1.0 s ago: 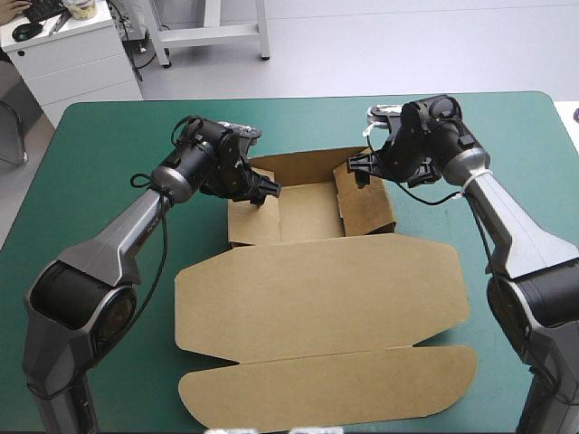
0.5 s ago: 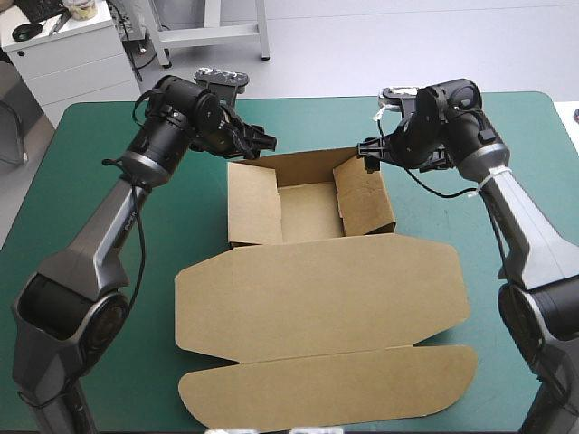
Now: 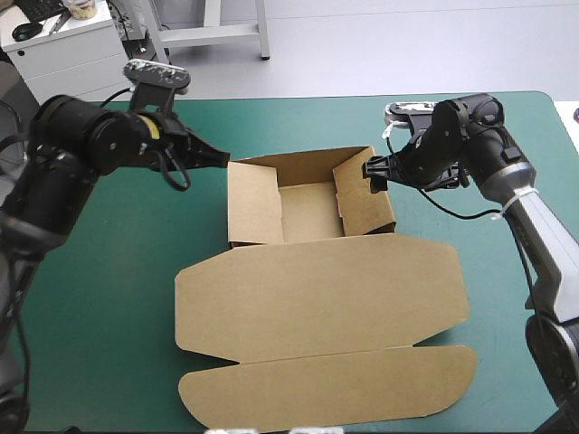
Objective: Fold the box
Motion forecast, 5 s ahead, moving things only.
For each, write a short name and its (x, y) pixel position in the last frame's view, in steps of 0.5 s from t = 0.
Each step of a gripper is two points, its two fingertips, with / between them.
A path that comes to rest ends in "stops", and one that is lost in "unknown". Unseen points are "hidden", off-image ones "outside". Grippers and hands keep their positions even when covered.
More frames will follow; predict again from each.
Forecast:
brown cardboard box: (323, 293) (323, 293) (322, 293) (347, 266) (423, 203) (461, 212) (478, 218) stops
left gripper: (173, 120)/(177, 122) (126, 232)/(132, 233) (90, 306)/(96, 308) (92, 325)/(98, 327) (93, 325)/(98, 327) (94, 323)/(99, 324) (95, 321)/(100, 322) (96, 312)/(102, 314) (98, 311)/(104, 314) (102, 330)/(107, 333) (105, 330)/(110, 334)
right gripper: (374, 192)/(378, 191) (362, 197)/(370, 194) (357, 205)/(374, 200) (407, 186)/(414, 185) (501, 138)/(507, 138) (551, 156)/(558, 157) (568, 142)/(577, 145) (555, 168)/(565, 171) (494, 233)/(501, 231) (481, 288)/(487, 285) (483, 305)/(489, 302)

